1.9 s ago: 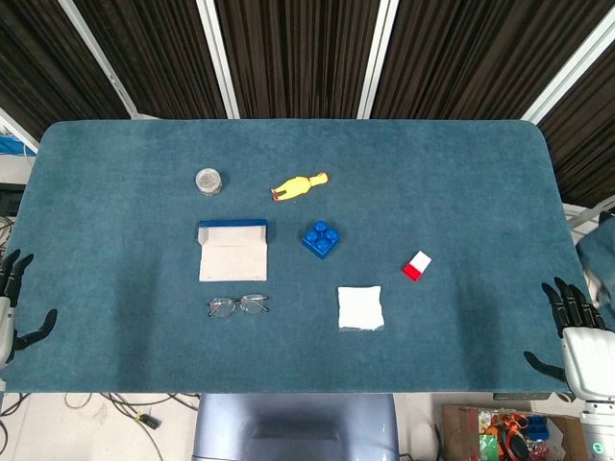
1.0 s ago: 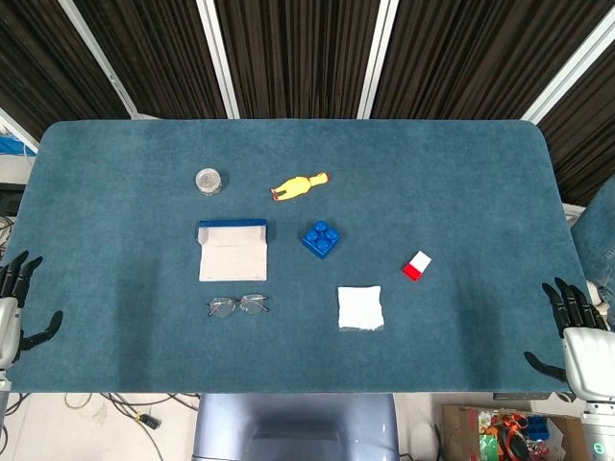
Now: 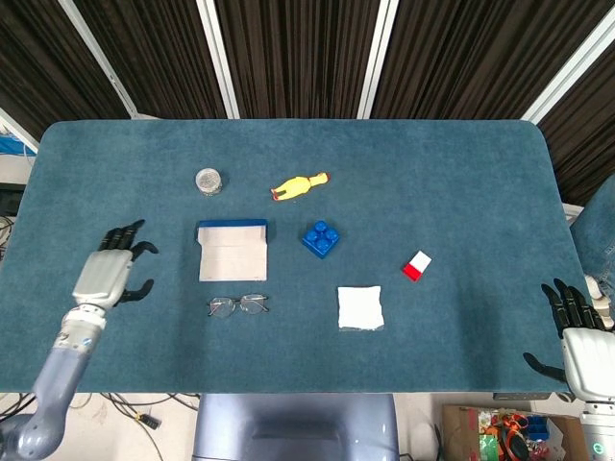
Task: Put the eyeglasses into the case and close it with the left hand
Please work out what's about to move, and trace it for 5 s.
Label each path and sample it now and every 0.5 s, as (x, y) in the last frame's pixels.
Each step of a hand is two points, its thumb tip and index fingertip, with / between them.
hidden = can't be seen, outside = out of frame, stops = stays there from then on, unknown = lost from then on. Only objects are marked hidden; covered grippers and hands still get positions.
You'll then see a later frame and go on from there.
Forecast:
wire-rimmed eyeglasses: (238, 305) (238, 305) (238, 305) (238, 305) (238, 305) (238, 305) (237, 304) (237, 304) (235, 302) (234, 294) (233, 268)
left robot hand: (152, 280)/(158, 253) (205, 285)/(209, 268) (225, 302)/(229, 287) (230, 303)/(232, 292) (234, 304)/(235, 296) (235, 303)/(237, 298) (235, 303)/(237, 299) (235, 303)/(237, 299) (235, 302)/(237, 298) (234, 295)/(235, 290) (230, 269)/(232, 264)

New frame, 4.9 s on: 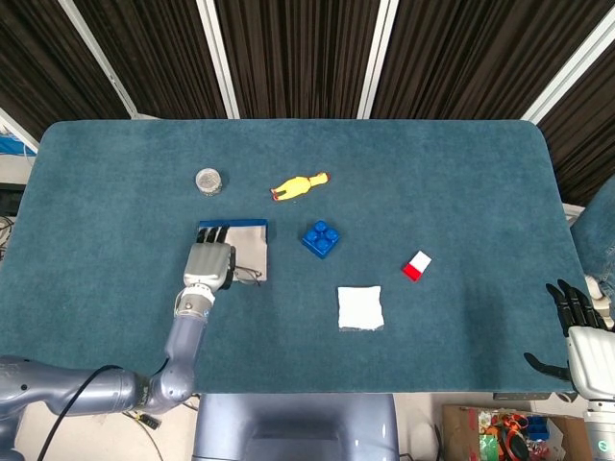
wire-rimmed eyeglasses: (233, 272) (233, 253) (232, 243) (232, 240) (235, 242) stops
left robot hand: (231, 273)/(233, 268) (230, 256)/(232, 250) (229, 246)/(231, 240) (229, 243)/(231, 237) (234, 245)/(235, 239) (236, 246)/(236, 238) (245, 243)/(245, 230) (229, 255)/(233, 226) (221, 274)/(226, 234) (226, 283)/(231, 241) (232, 283)/(236, 242)

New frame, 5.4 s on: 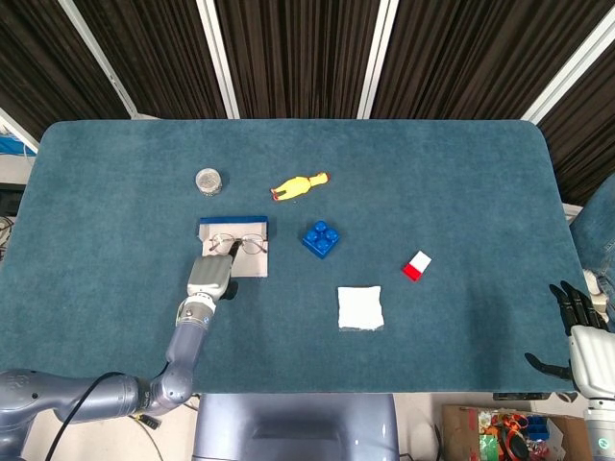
wire-rimmed eyeglasses: (238, 244) (235, 241) (234, 240) (234, 237) (234, 233) (234, 230) stops
left robot hand: (235, 281)/(239, 241) (234, 279)/(237, 237) (231, 278)/(234, 237) (231, 272)/(234, 233) (232, 266)/(234, 229) (234, 264)/(236, 226) (240, 276)/(245, 233) (234, 287)/(243, 234) (228, 285)/(238, 231) (226, 282)/(237, 231) (226, 276)/(238, 233)

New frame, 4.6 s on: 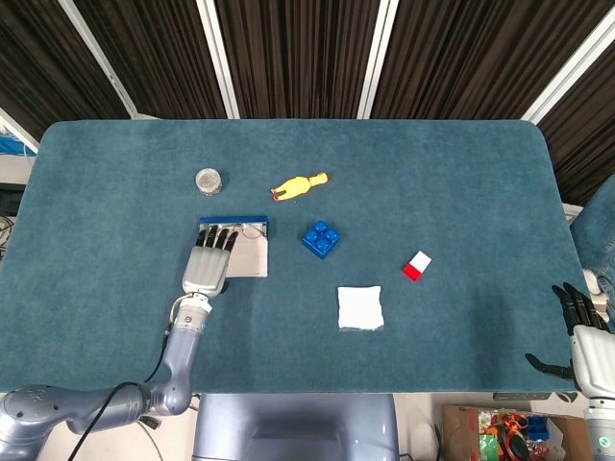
wire-rimmed eyeglasses: (237, 230) (237, 228) (239, 222) (239, 221) (239, 221) (239, 221) (235, 235) (230, 247) (228, 251) hidden hidden
blue glasses case with pale lining: (234, 247) (234, 244) (235, 235) (235, 230) (235, 229) (235, 229) (232, 238) (229, 246) stops
left robot hand: (226, 280)/(237, 231) (226, 275)/(238, 233) (227, 263)/(237, 234) (225, 252)/(230, 228) (224, 251)/(228, 231) (223, 251)/(227, 234) (214, 257)/(216, 245) (206, 260)/(207, 251) (205, 254)/(207, 245) (209, 248)/(211, 236) (214, 245)/(216, 232)

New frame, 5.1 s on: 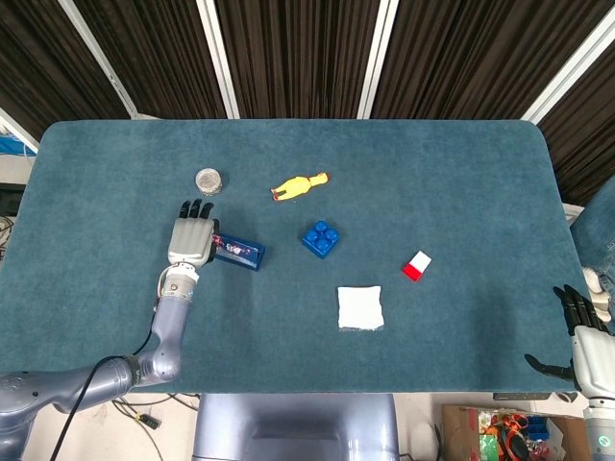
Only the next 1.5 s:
left robot hand: (215, 244)/(217, 231) (218, 242)/(222, 229) (210, 244)/(215, 211) (205, 245)/(211, 200)

